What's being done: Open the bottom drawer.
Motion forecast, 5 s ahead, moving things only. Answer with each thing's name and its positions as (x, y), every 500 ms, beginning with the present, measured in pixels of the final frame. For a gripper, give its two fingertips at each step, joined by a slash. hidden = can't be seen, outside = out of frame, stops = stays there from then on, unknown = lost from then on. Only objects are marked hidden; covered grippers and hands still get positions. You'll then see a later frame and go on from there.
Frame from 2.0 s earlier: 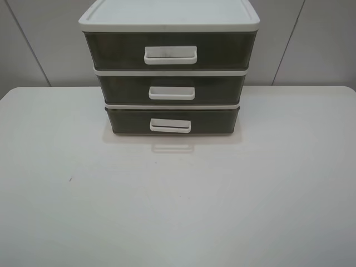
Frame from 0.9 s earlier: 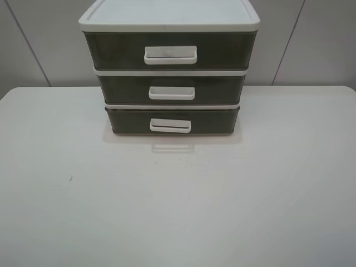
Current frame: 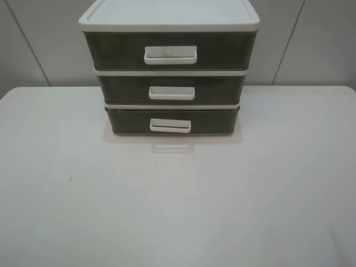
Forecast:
black robot gripper: outside (286, 93)/(285, 81) (226, 131)/(240, 92) (184, 157)/(192, 116) (178, 154)/(185, 116) (171, 151)/(177, 116) (171, 152)/(177, 117) (173, 152)/(178, 117) (171, 149)/(176, 116) (171, 146)/(175, 119) (173, 133)/(174, 126)

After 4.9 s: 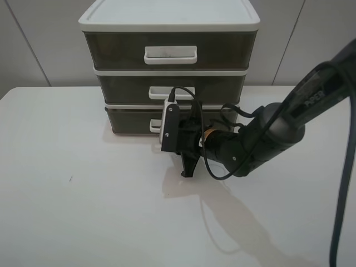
smoky translucent drawer with white handle: (172, 119) (172, 121) (171, 129) (170, 139) (168, 145) stops
black robot gripper: (172, 133)/(174, 126) (173, 134)/(174, 128) (173, 152)/(174, 146) (169, 172)/(169, 166) (166, 184)/(167, 177) (166, 187)/(167, 179) (167, 202)/(173, 164) (179, 162)/(202, 127) (186, 142)/(217, 107) outside outside

